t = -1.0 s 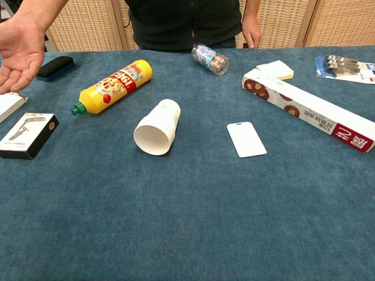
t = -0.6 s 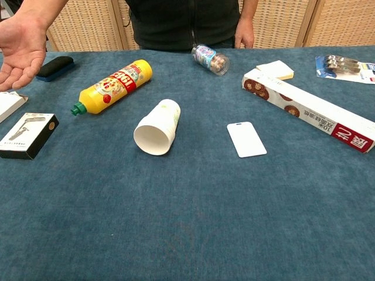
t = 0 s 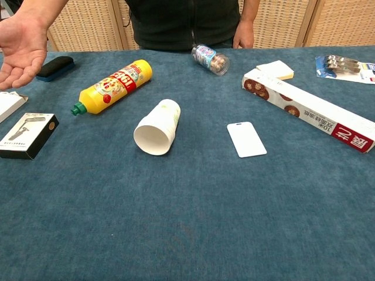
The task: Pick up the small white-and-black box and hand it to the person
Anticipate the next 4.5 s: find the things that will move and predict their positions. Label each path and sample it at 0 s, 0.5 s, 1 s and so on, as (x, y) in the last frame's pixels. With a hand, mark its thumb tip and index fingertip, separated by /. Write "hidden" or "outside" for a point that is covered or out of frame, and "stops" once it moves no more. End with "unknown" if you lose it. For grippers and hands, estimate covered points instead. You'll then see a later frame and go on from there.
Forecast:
small white-and-black box: (29, 136) (28, 136) (27, 135) (28, 133) (21, 126) hidden hidden hidden (2, 32) (0, 32)
five-fingered robot hand: outside outside (6, 159)/(37, 105) (15, 160)/(43, 107) (12, 150)/(43, 111) outside outside outside outside outside
human hand on the left: (0, 56)/(0, 85) (0, 55)/(0, 85) (0, 54)/(0, 84) (0, 54)/(0, 84) (0, 55)/(0, 84) (0, 56)/(0, 85) (0, 55)/(0, 84) (0, 48)/(0, 79) (0, 37)/(0, 71) (0, 35)/(0, 70)

